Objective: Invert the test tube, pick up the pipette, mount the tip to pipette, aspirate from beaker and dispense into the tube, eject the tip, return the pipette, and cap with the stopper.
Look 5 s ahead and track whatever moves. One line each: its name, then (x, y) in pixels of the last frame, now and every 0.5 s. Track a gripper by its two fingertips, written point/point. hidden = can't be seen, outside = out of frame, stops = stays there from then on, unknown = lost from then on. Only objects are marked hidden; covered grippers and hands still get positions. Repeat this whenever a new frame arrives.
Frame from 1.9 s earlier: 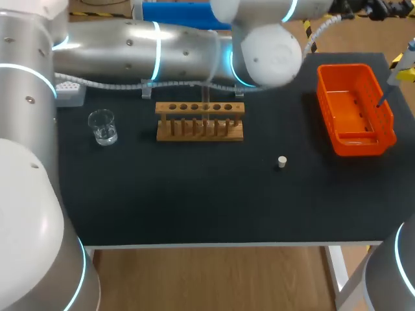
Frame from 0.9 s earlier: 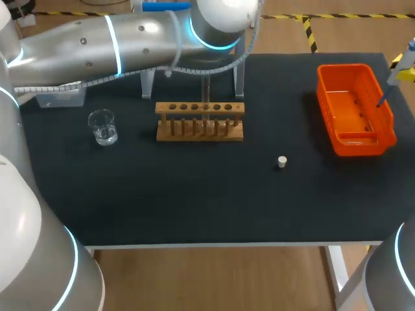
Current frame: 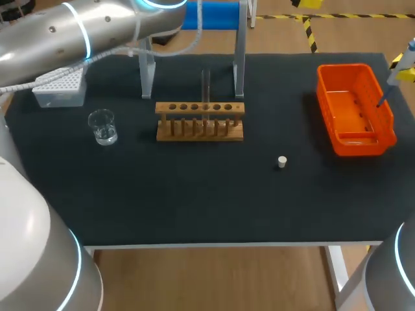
grey and blue pipette: (403, 66) (403, 66) (403, 66) (403, 66) (403, 66) (403, 66) (403, 66) (401, 66) (380, 62) (345, 67) (311, 71)
robot's left gripper: outside/(323, 1) (312, 6)/(303, 28) (282, 37)/(277, 62) (261, 63)/(265, 91) (245, 60)/(259, 88) (249, 56)/(262, 82) stops
robot's right gripper: (395, 74)/(390, 67) (395, 74)/(390, 67) (395, 74)/(390, 67) (395, 74)/(390, 67) (395, 74)/(390, 67) (395, 74)/(390, 67) (395, 74)/(390, 67) (395, 74)/(390, 67) (370, 68)/(365, 61) (321, 77)/(316, 70) (300, 82)/(296, 74)

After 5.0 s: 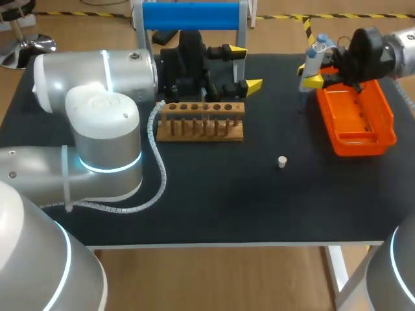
grey and blue pipette: (311, 71) (304, 72) (276, 69) (247, 65) (241, 67) (242, 69) (243, 72) (245, 76) stops
robot's left gripper: (248, 54)/(261, 80) (248, 54)/(261, 80) (248, 54)/(261, 80) (248, 54)/(261, 80) (248, 54)/(261, 80) (248, 54)/(261, 80) (249, 57)/(258, 74) (251, 60)/(255, 68) stops
robot's right gripper: (300, 82)/(296, 74) (300, 82)/(296, 74) (265, 80)/(262, 72) (235, 75)/(232, 67) (228, 77)/(226, 69) (229, 78)/(227, 70) (228, 79)/(227, 70) (230, 81)/(229, 72) (260, 91)/(253, 63) (284, 67)/(284, 45) (257, 44)/(260, 25)

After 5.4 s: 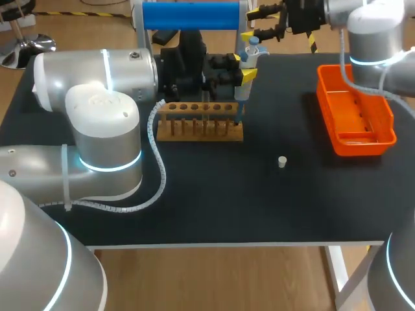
grey and blue pipette: (246, 77) (246, 77) (246, 77) (239, 74) (197, 64) (162, 46) (155, 32) (161, 27) (164, 25) hidden hidden
robot's left gripper: (253, 63)/(256, 70) (253, 63)/(256, 70) (253, 63)/(256, 70) (249, 61)/(253, 69) (202, 48)/(207, 54) (164, 32)/(169, 38) (159, 11)/(164, 17) (167, 9)/(174, 13) (166, 6)/(174, 10) (160, 5)/(168, 7) (160, 4)/(168, 7)

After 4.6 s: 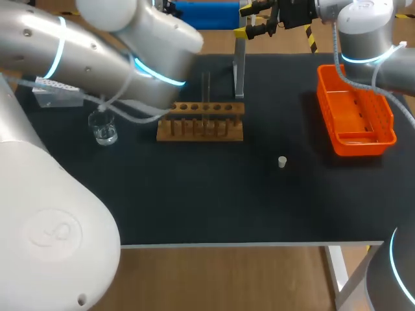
robot's left gripper: (160, 4)/(168, 7) (159, 5)/(168, 7) (159, 9)/(168, 11) (159, 14)/(168, 17) (160, 14)/(169, 16) (159, 8)/(167, 11) (161, 8)/(169, 11) (161, 12)/(170, 15) (159, 12)/(176, 17) (152, 7)/(182, 16) outside/(185, 6)

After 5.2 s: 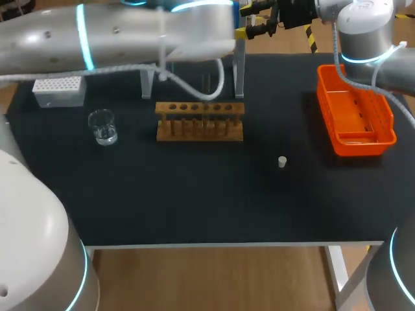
robot's left gripper: outside/(183, 9) outside/(188, 18) (177, 30)/(194, 54) (176, 43)/(191, 67) (180, 49)/(192, 73) (185, 56)/(194, 80) (192, 61)/(201, 84) (202, 67)/(211, 90) (210, 70)/(218, 92) (214, 75)/(222, 97) (215, 75)/(221, 97)

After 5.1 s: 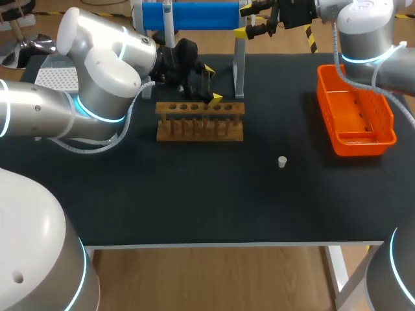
robot's right gripper: (233, 33)/(237, 15) (233, 33)/(237, 15) (233, 33)/(237, 15) (233, 33)/(237, 15) (270, 53)/(274, 32) (309, 111)/(312, 88) (309, 149)/(311, 123) (308, 149)/(311, 123) (301, 164)/(304, 139) (291, 168)/(297, 144) (283, 170)/(291, 147)

